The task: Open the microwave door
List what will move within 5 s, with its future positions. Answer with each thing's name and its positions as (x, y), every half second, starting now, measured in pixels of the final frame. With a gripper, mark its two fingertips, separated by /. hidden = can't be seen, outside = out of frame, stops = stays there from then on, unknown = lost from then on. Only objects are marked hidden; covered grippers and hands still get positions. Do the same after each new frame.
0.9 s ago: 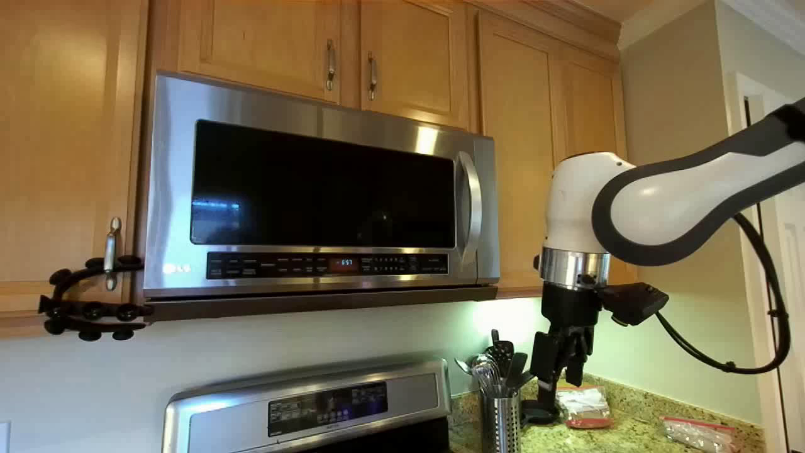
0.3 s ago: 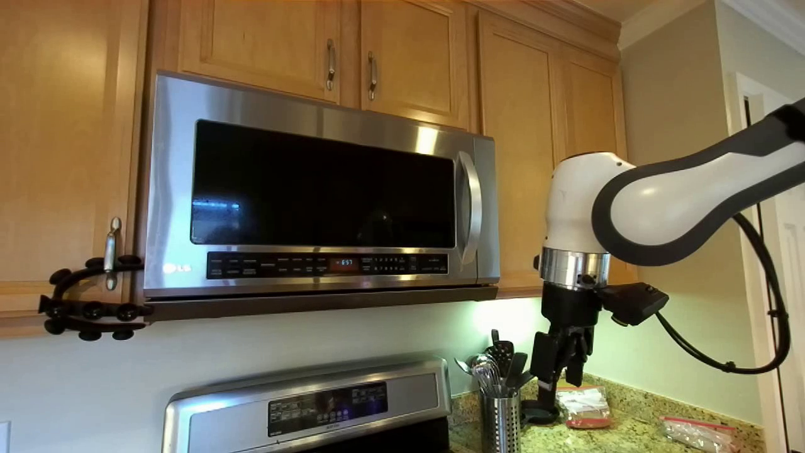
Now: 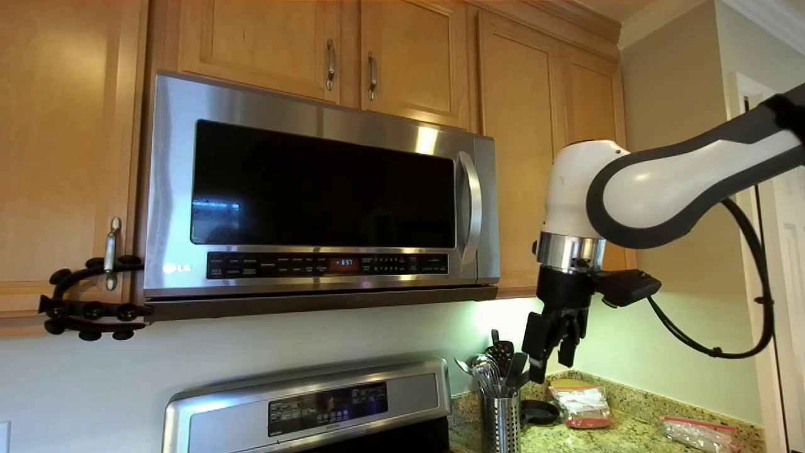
black robot gripper: (536, 380)/(566, 365) (504, 299)/(535, 290) (487, 271)/(517, 263) (484, 248)/(514, 239) (479, 229)/(508, 221) (470, 221)/(498, 218) (465, 222)/(485, 219) (465, 223)/(477, 219) (466, 223)/(477, 219) (475, 224)/(486, 221) (495, 236)/(512, 230)

